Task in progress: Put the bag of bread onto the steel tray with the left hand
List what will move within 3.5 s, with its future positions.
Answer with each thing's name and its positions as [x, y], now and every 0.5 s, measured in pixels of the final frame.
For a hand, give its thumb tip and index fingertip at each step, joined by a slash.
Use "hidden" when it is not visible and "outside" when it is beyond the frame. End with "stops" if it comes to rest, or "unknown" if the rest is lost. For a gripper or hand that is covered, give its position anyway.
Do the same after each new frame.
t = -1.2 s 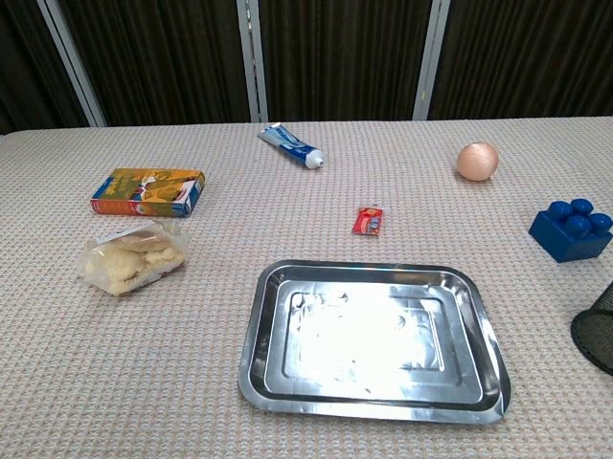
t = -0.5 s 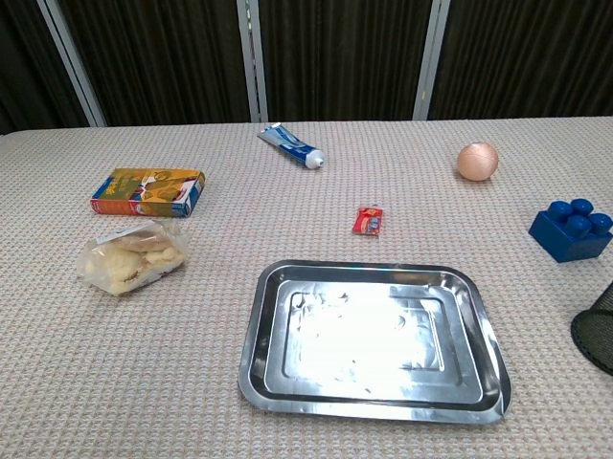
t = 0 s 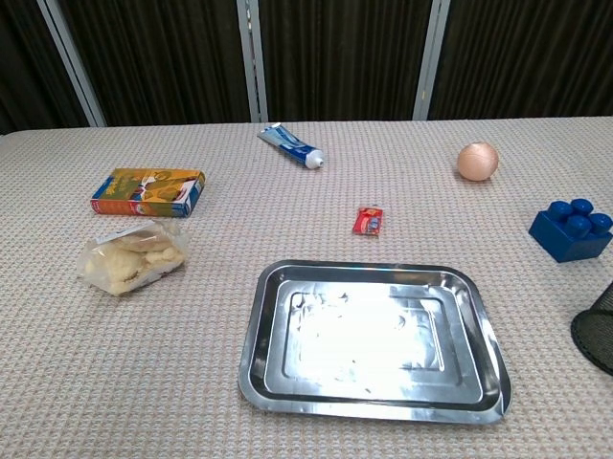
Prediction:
clear bag of bread: [133, 256] [133, 256] [137, 257] [166, 247] [257, 240] [337, 295] [334, 337] [334, 341]
left robot hand: outside [4, 274]/[75, 170] [103, 277]/[177, 199] [170, 254]/[204, 213] [254, 254]/[298, 202] [326, 289]/[389, 205] [211, 273]/[280, 139] [48, 251]/[108, 113]

